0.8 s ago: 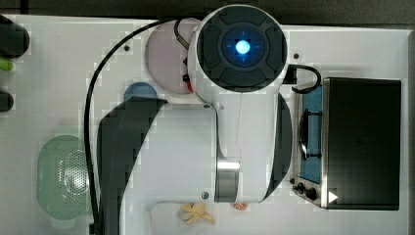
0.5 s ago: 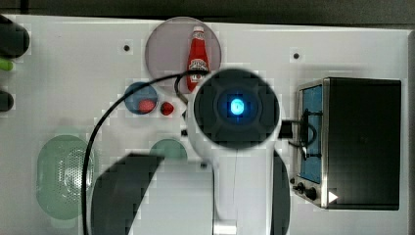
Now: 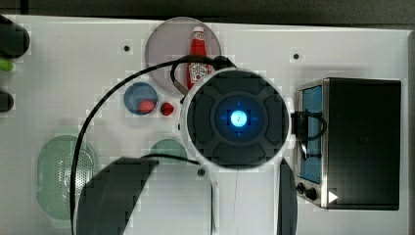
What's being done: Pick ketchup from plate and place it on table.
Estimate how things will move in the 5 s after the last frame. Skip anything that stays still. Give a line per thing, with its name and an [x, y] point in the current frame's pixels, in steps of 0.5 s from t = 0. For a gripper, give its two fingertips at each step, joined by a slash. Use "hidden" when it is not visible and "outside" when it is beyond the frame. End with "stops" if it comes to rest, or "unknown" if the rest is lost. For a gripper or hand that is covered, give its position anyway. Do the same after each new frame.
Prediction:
gripper: [234, 143]/[200, 111] [227, 124]/[196, 97] [225, 103]/[195, 84] [220, 92]/[191, 83] [216, 79]/[187, 74] [213, 68]/[186, 64] [211, 71]/[186, 68] [210, 66]/[192, 64] [212, 66]/[194, 64] [226, 76]/[202, 72] [241, 95]/[217, 88]

